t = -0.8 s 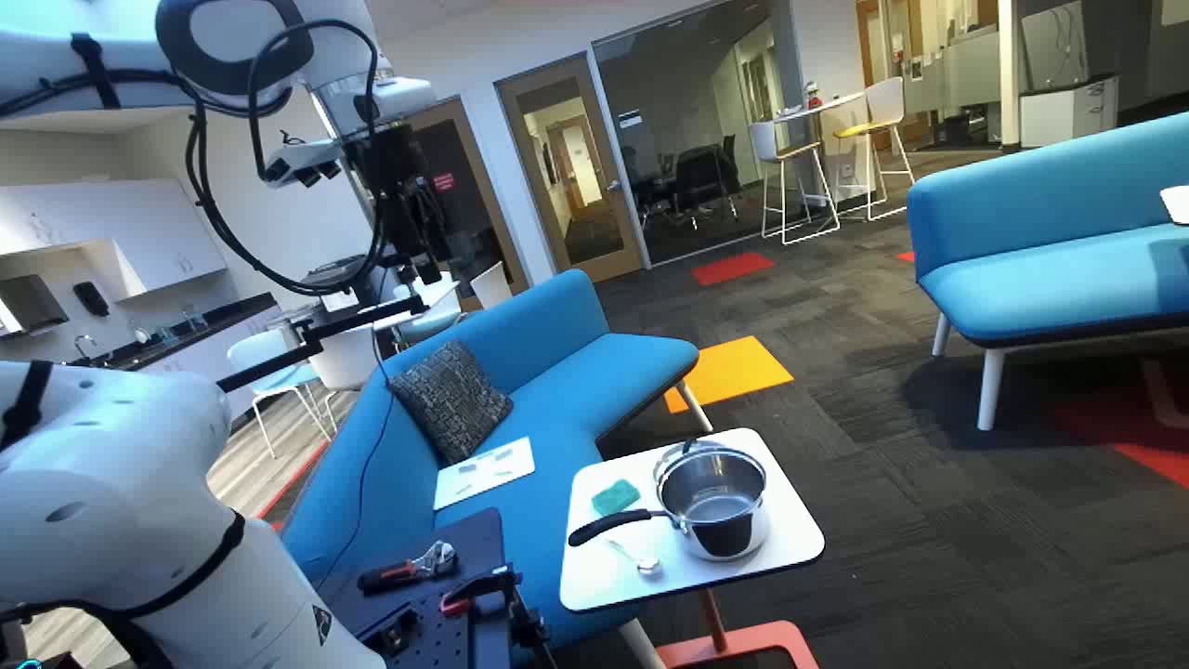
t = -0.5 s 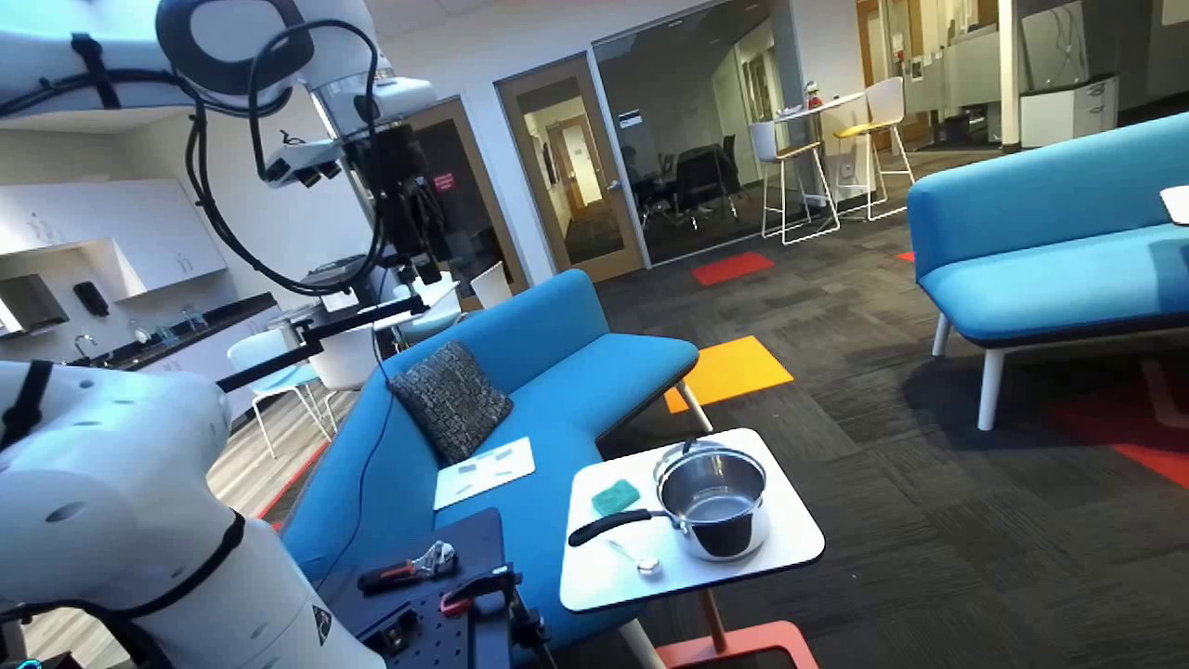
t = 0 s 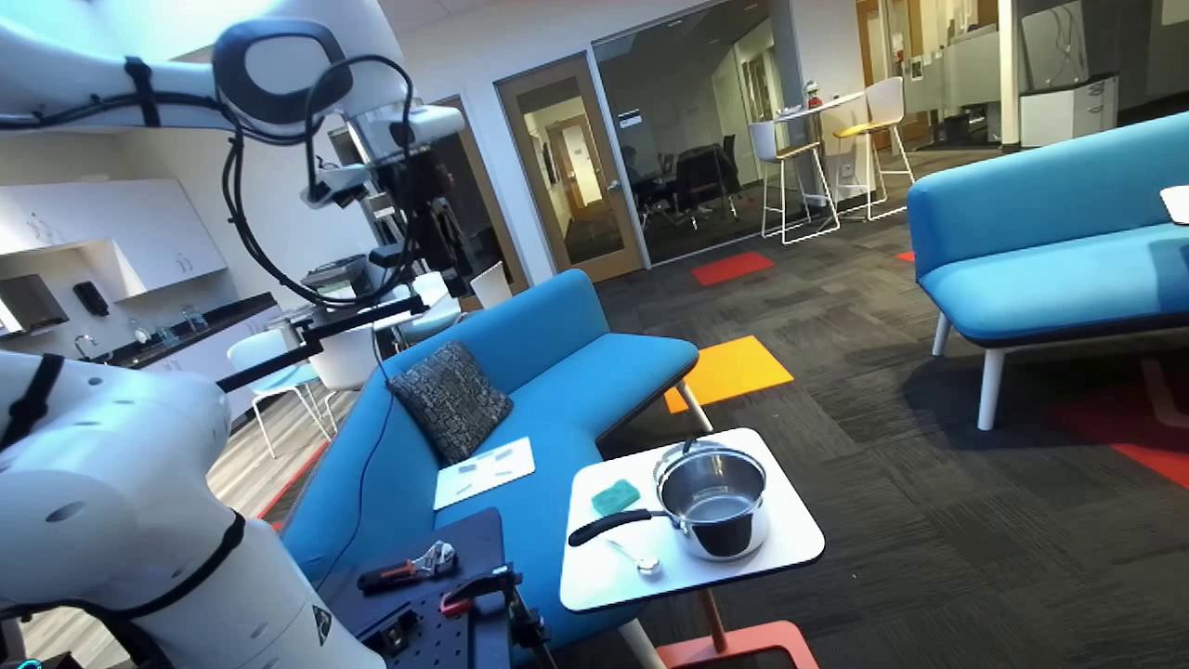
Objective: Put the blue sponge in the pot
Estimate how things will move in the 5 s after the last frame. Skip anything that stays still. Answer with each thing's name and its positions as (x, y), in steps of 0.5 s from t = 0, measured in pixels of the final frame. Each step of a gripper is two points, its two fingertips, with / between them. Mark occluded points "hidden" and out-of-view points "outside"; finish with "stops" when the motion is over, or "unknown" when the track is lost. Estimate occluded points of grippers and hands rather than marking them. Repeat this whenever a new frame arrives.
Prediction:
blue-green sponge: (615, 496) (615, 496) (615, 496) (615, 496) (615, 496) (615, 496) (615, 496) (615, 496) (616, 494) (633, 466) (663, 430)
gripper: (463, 292)/(467, 273) (536, 347)/(525, 331) (551, 360)/(537, 345) (584, 388)/(568, 369) (604, 450)/(588, 426) (620, 472)/(605, 447) (629, 494)/(617, 467) (630, 499)/(624, 482) (629, 492)/(627, 488) (637, 467)/(636, 464) (692, 413)/(691, 409)

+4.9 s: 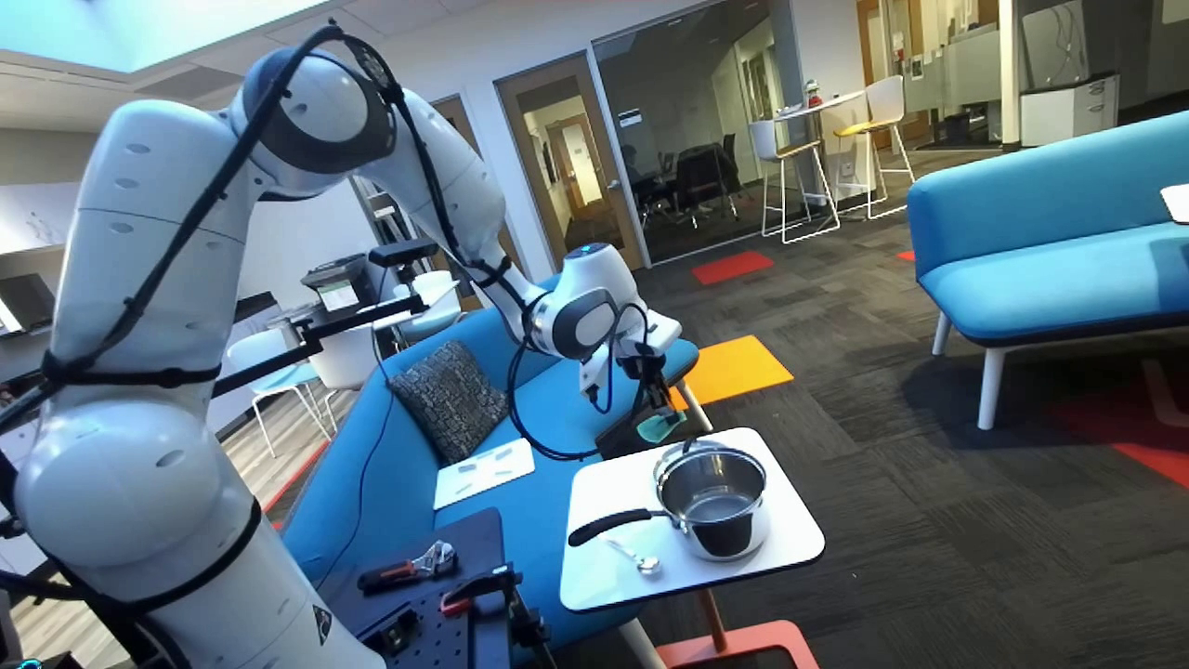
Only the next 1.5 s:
blue-green sponge: (660, 426) (673, 442) (686, 459) (695, 470)
gripper: (674, 422)/(673, 419) (733, 421)/(733, 417) (720, 457)/(721, 453) (706, 475)/(713, 454)

